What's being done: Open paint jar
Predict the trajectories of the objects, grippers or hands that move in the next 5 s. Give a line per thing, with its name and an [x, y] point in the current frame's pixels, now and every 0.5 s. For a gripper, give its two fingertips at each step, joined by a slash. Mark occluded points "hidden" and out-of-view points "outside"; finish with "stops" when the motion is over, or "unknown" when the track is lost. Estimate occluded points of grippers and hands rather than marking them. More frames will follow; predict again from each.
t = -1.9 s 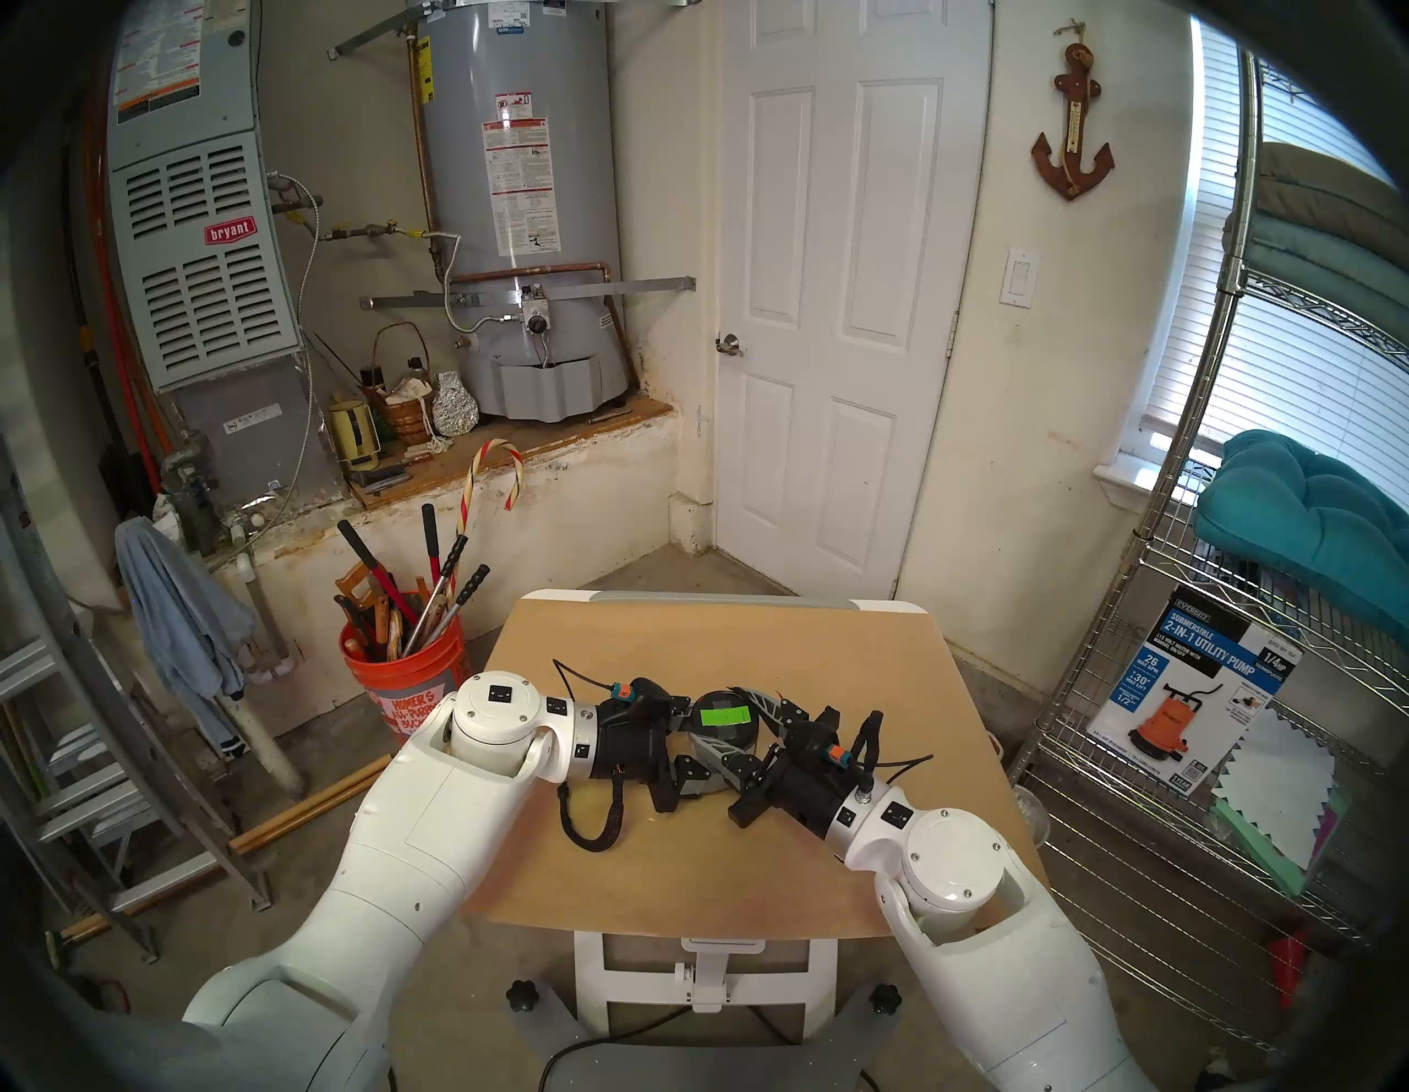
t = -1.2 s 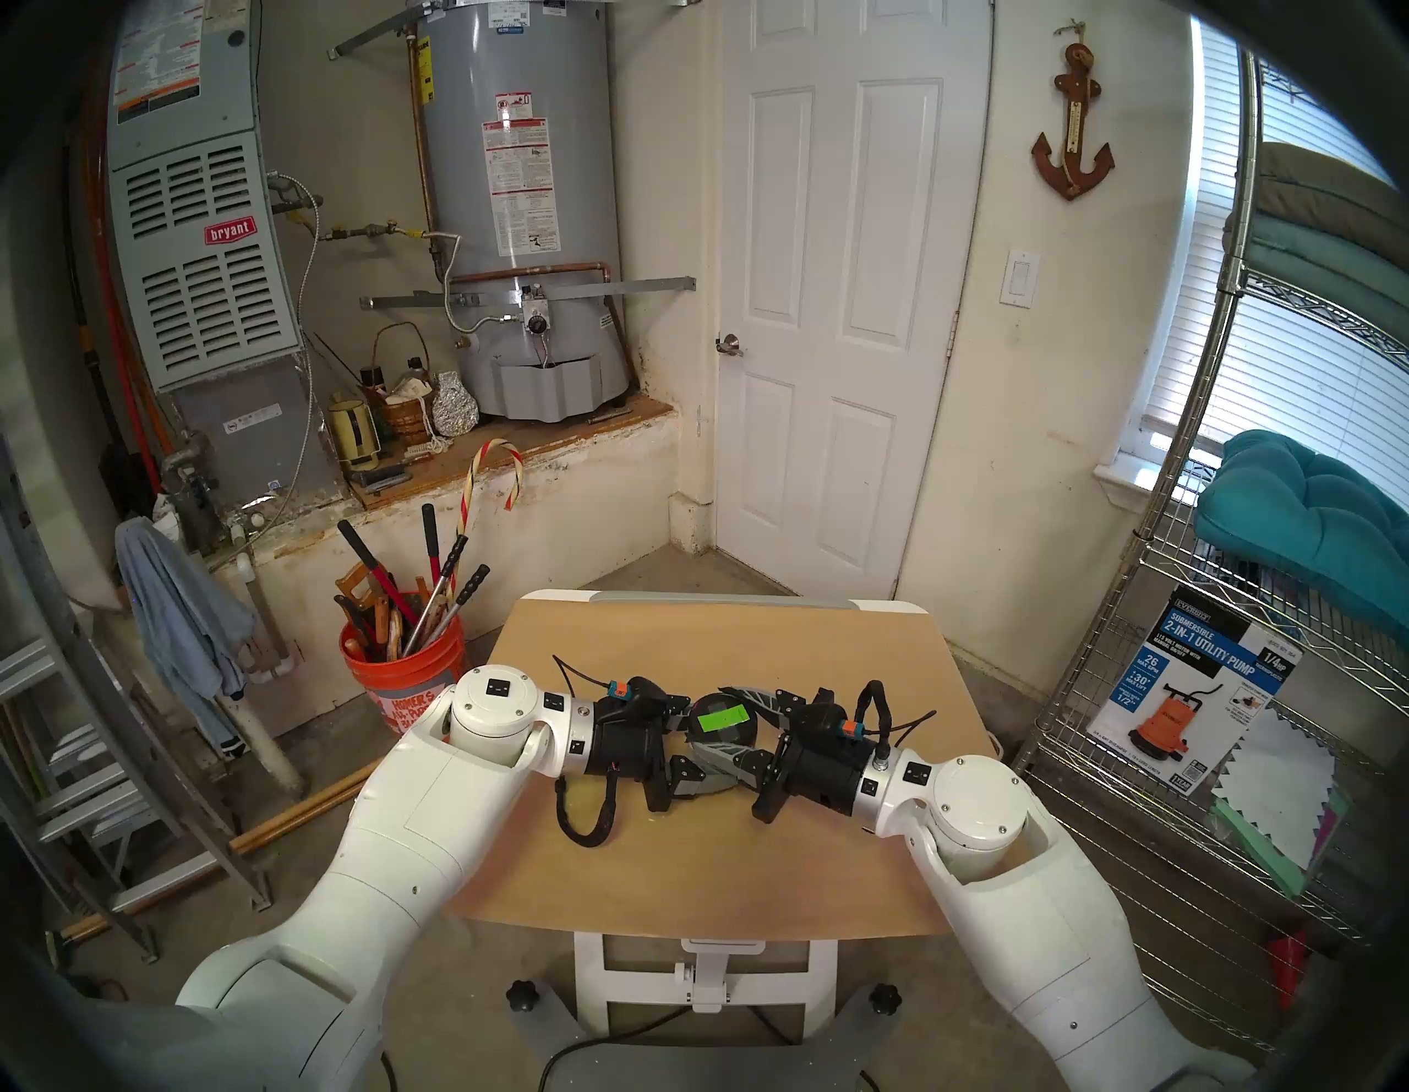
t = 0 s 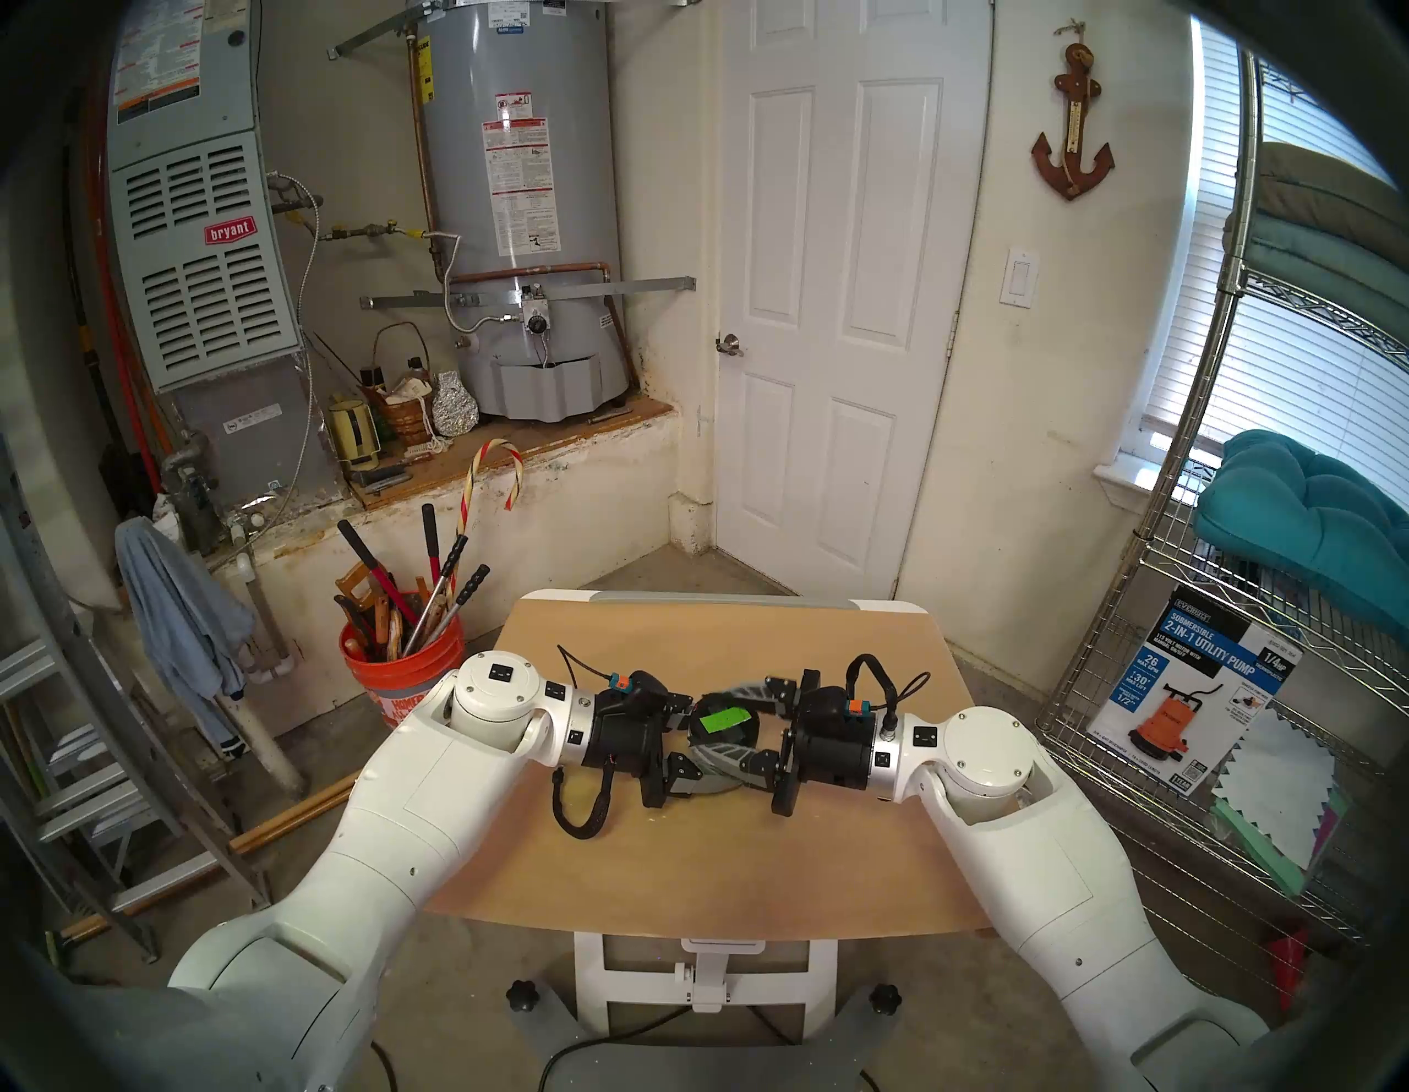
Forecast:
robot's right gripper: [708, 700]/[692, 746] [737, 658]/[707, 715] [781, 626]/[737, 664] [772, 663]/[722, 712] [792, 685]/[730, 728] [794, 691]/[731, 730] [777, 702]/[716, 745] [770, 704]/[709, 746] [768, 701]/[707, 743] [761, 703]/[700, 746] [746, 716]/[686, 759]

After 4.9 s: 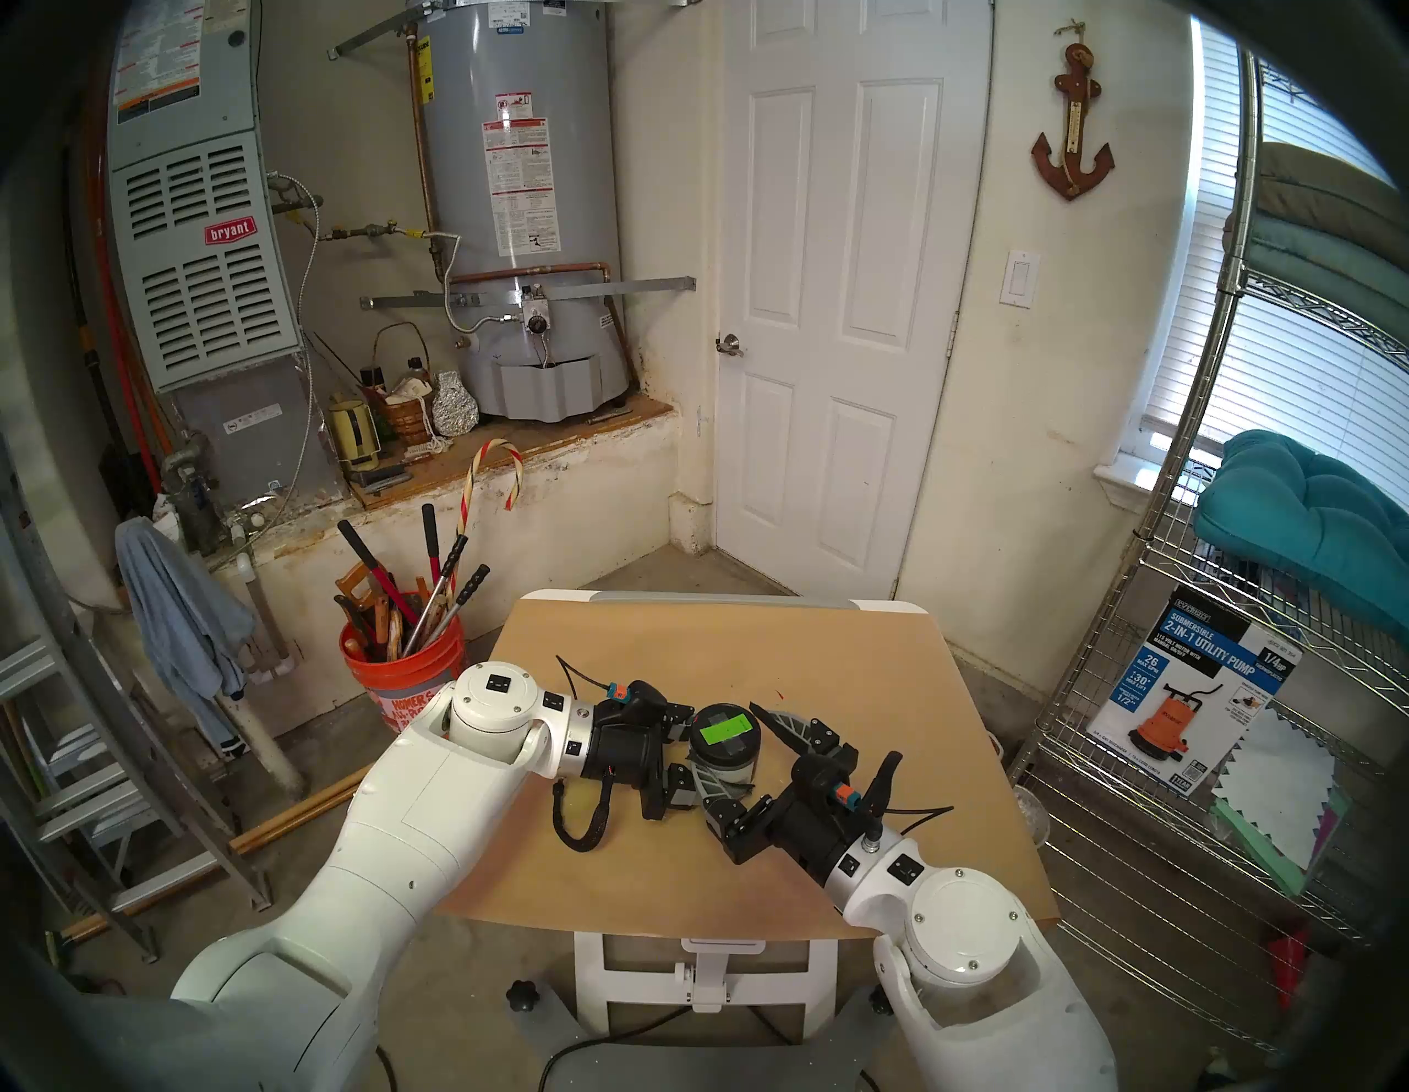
robot's right gripper: [750, 713]/[690, 756] [742, 708]/[682, 748] [732, 709]/[689, 737] [706, 716]/[690, 728] [745, 693]/[688, 734] [742, 698]/[684, 735] [741, 699]/[683, 735] [740, 702]/[682, 738] [735, 707]/[689, 736] [726, 714]/[689, 741] [717, 716]/[686, 749]

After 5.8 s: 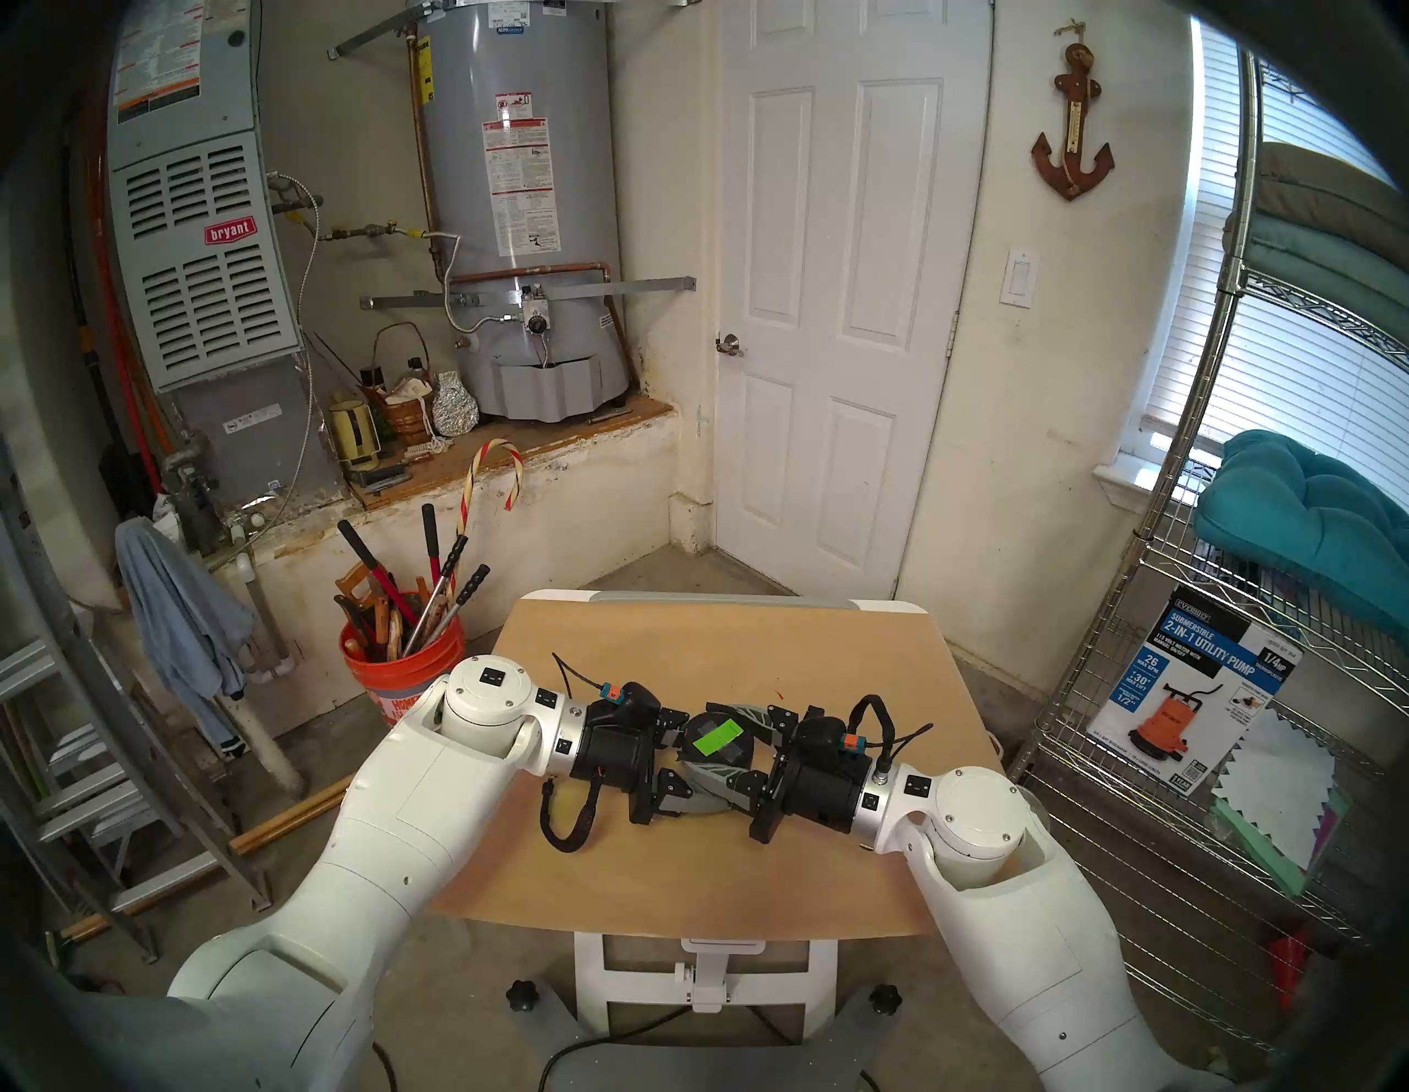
black lid with green label: [718, 738] [715, 735] [711, 729] [739, 700] [763, 694] [768, 714] [773, 723] stops
robot's right gripper: [707, 720]/[685, 755] [699, 724]/[684, 764] [682, 729]/[674, 773] [731, 654]/[714, 687] [759, 694]/[740, 724] [758, 705]/[739, 737] stops

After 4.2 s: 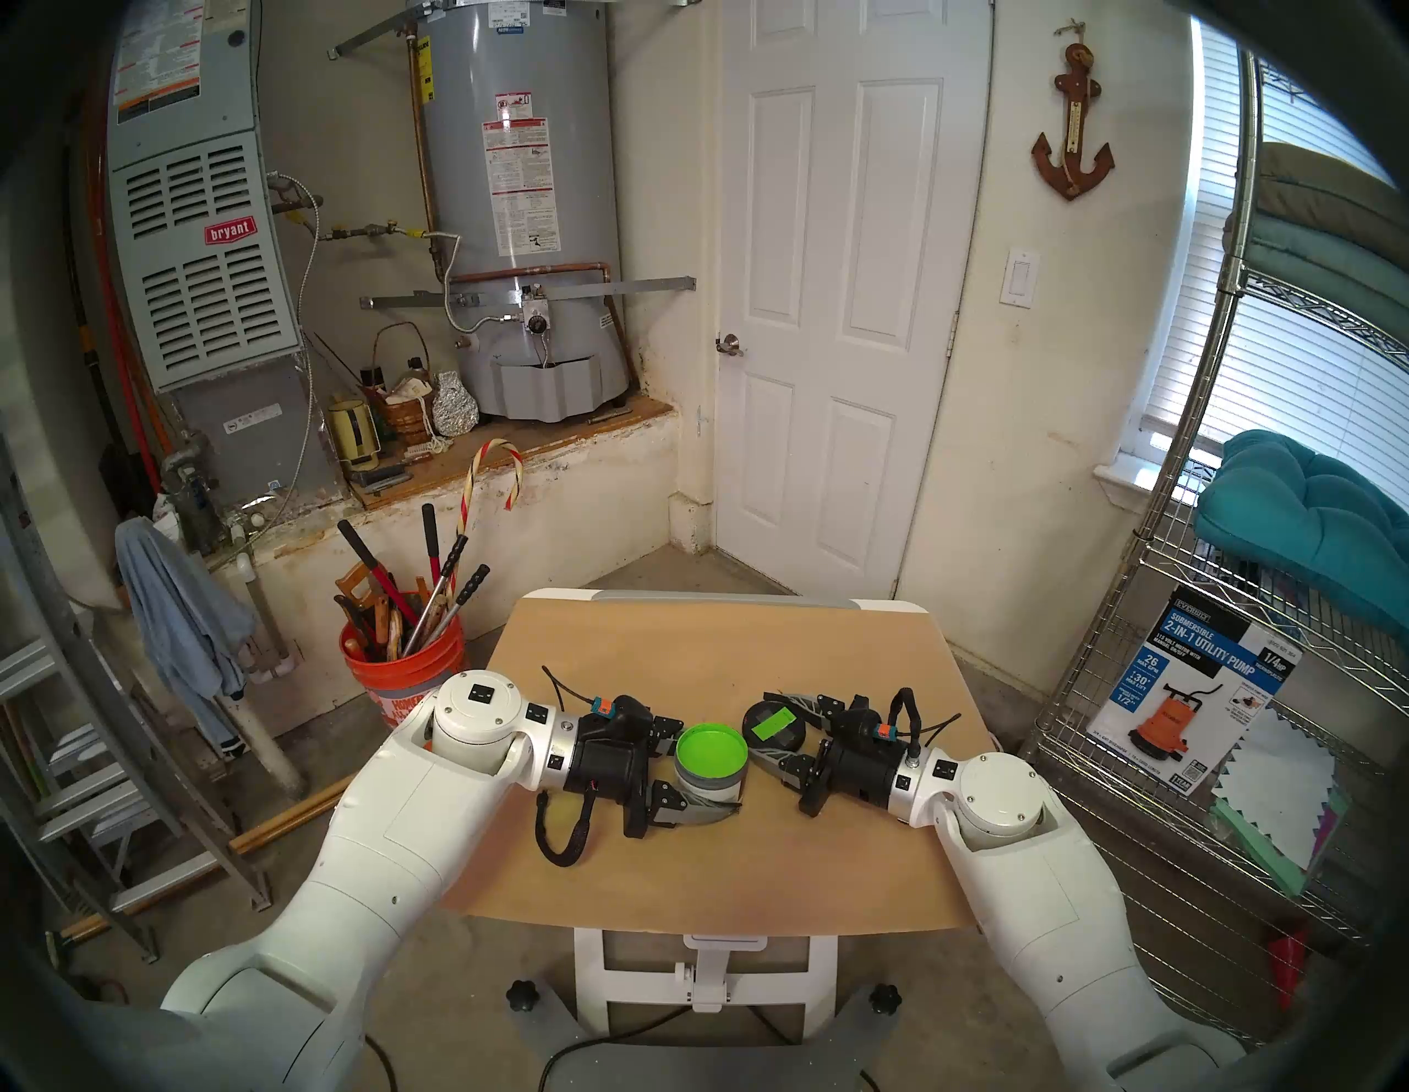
robot's left gripper: [730, 765]/[734, 806] [730, 768]/[734, 809] [729, 767]/[734, 813] [723, 775]/[729, 838] [710, 775]/[717, 838] [701, 771]/[708, 835] [690, 772]/[696, 838] [681, 769]/[690, 834] [677, 759]/[688, 823] [664, 760]/[673, 825] [622, 761]/[631, 829]
robot's right gripper: [764, 707]/[745, 739] [763, 708]/[743, 740] [762, 708]/[743, 740] [766, 701]/[746, 733] [771, 697]/[751, 727] [781, 688]/[754, 725] [798, 684]/[765, 726] [802, 674]/[767, 714] [801, 673]/[766, 713] [800, 673]/[764, 713] [807, 661]/[770, 699]

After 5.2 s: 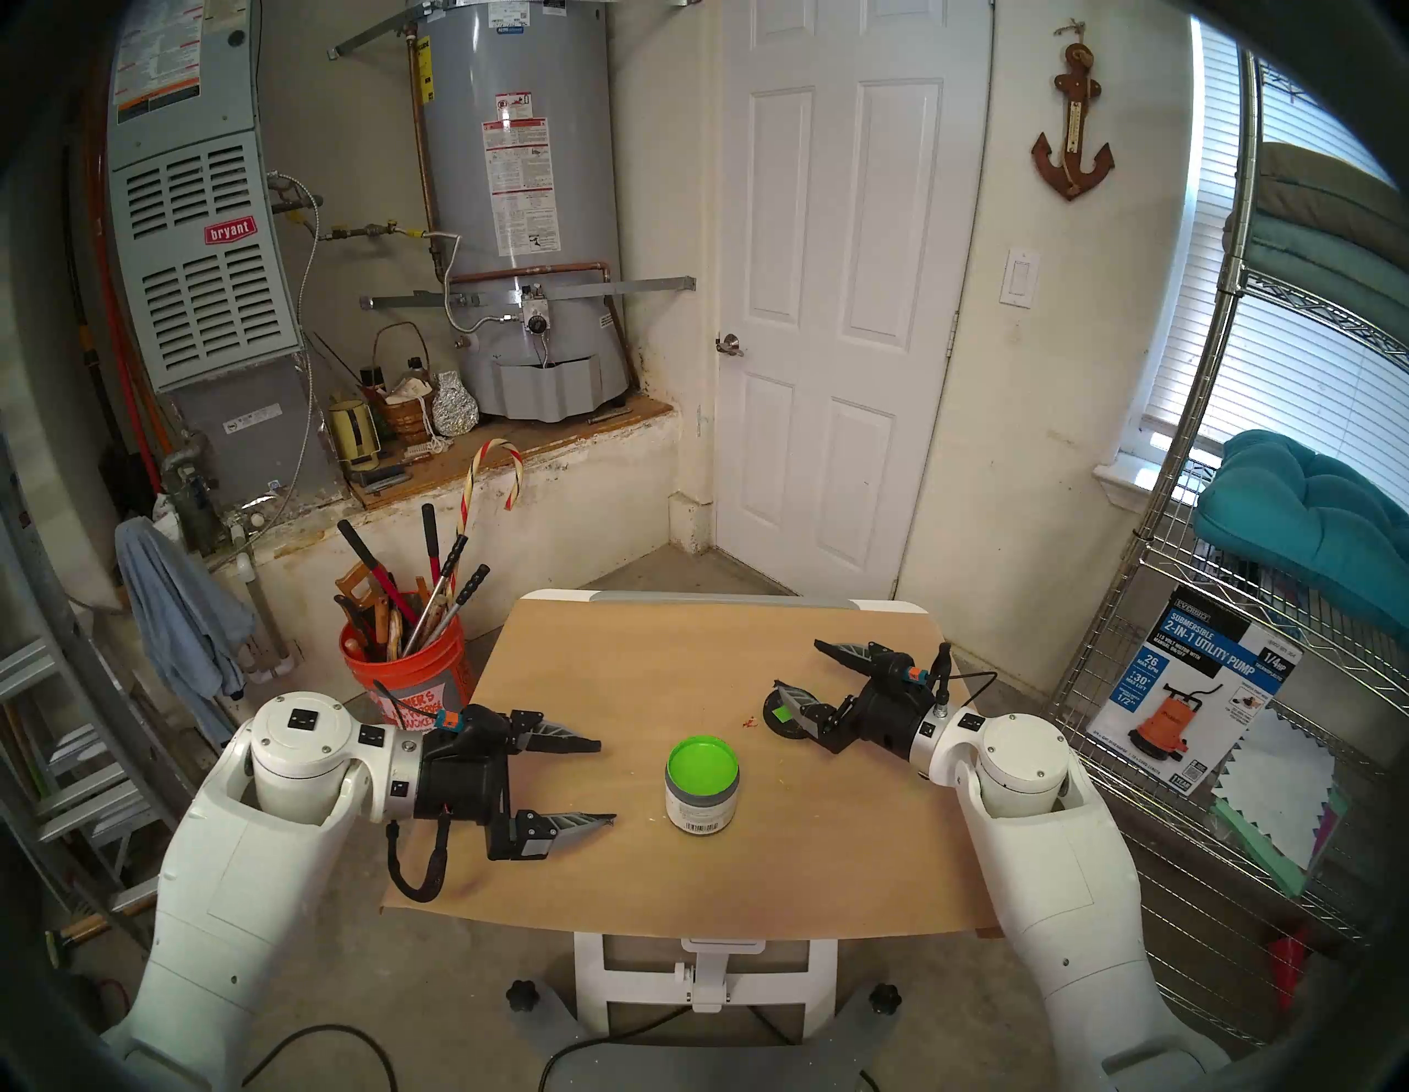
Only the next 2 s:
robot's left gripper: [596, 749]/[610, 816] [582, 645]/[615, 699] [581, 552]/[632, 593] [564, 502]/[628, 530] [549, 497]/[619, 516]
robot's right gripper: [819, 645]/[779, 681] [856, 592]/[805, 613] [916, 549]/[857, 557] [936, 550]/[872, 549] [944, 574]/[879, 567]

